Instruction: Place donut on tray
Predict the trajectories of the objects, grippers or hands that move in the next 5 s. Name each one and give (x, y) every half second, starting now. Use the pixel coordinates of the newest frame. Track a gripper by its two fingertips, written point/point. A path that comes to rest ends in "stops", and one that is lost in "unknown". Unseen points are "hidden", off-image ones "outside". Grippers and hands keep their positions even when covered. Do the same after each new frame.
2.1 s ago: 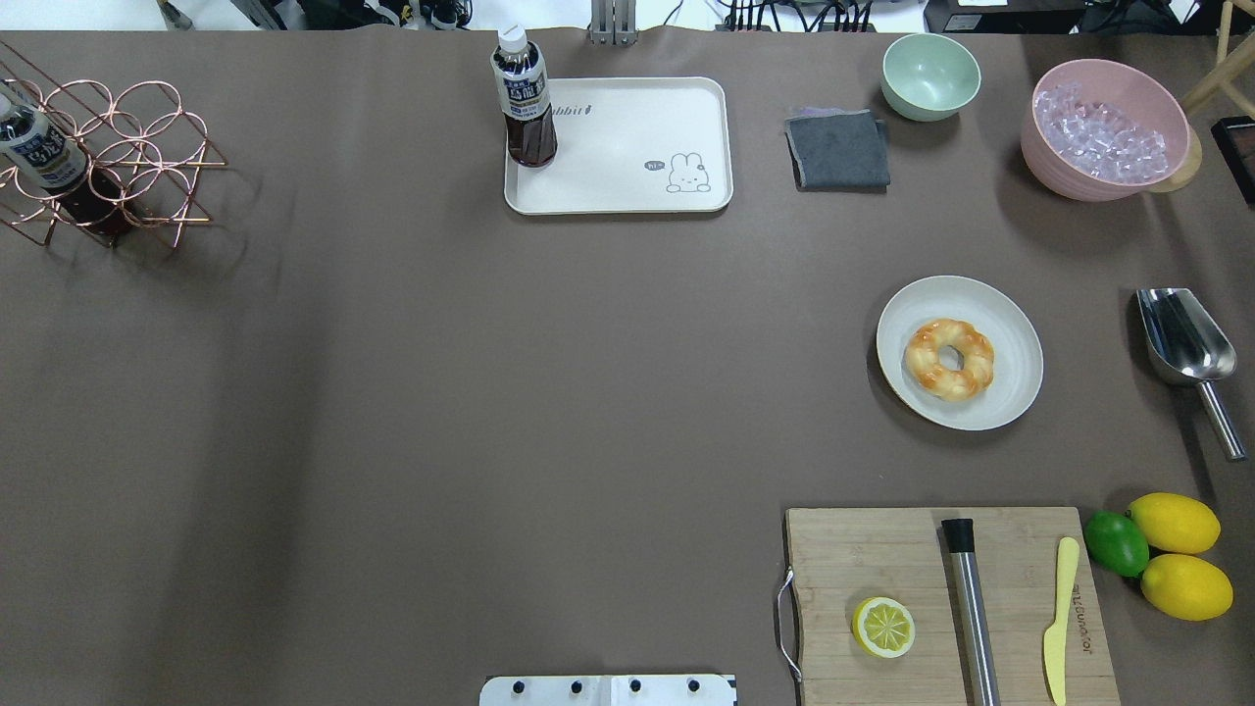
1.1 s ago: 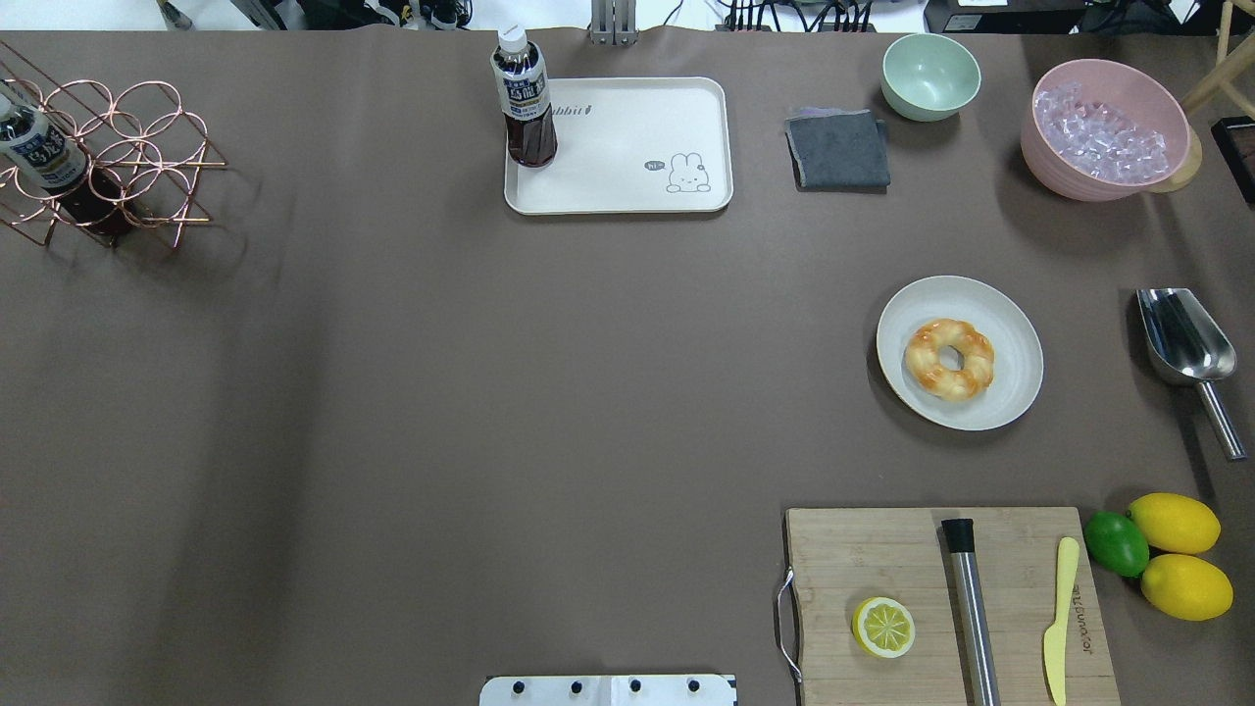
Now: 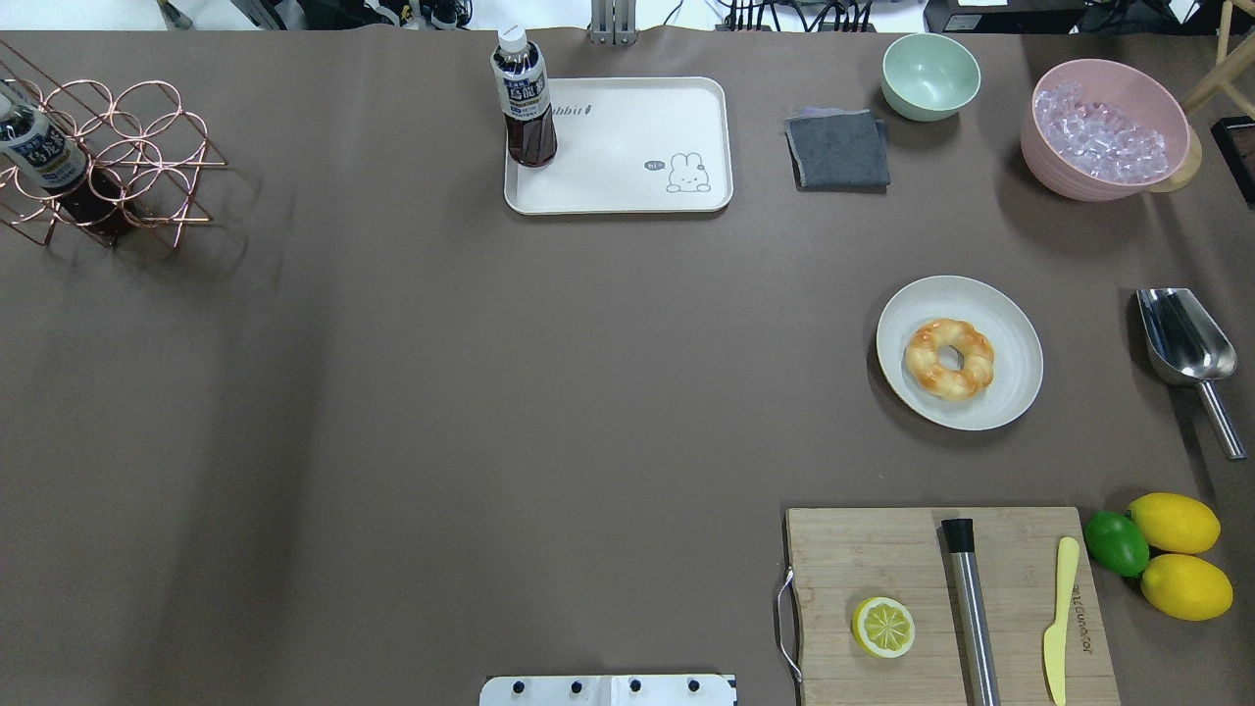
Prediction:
white round plate: (959, 353) (959, 353) (959, 353) (959, 353) (959, 353) (952, 351) (934, 340) (869, 271) (791, 187) (717, 126) (645, 108)
golden donut: (949, 359) (949, 359) (949, 359) (949, 359) (949, 359) (942, 357) (924, 348) (860, 279) (784, 195) (711, 132) (639, 114)
black robot gripper: outside outside (1173, 302)/(1180, 310) (1079, 317)/(1090, 323) (1020, 336)/(1035, 340) (1014, 351)/(1023, 356) (1007, 350)/(1013, 355) (941, 287)/(946, 293) (859, 211)/(863, 217) (779, 156)/(783, 162) (700, 144)/(704, 149)

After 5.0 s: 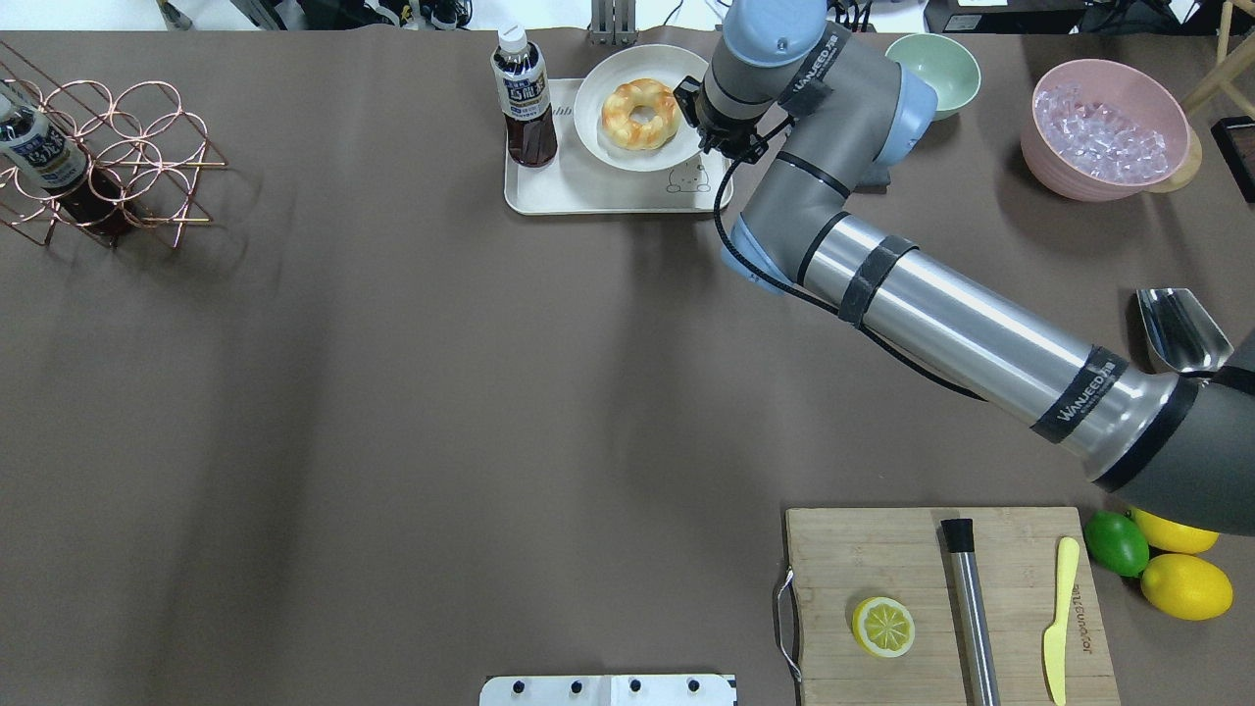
golden donut: (639, 114) (628, 136) stops
black robot gripper: (700, 143)/(704, 149) (693, 160)/(697, 166) (754, 121)/(771, 135) (958, 167)/(970, 174) outside outside outside outside outside outside outside

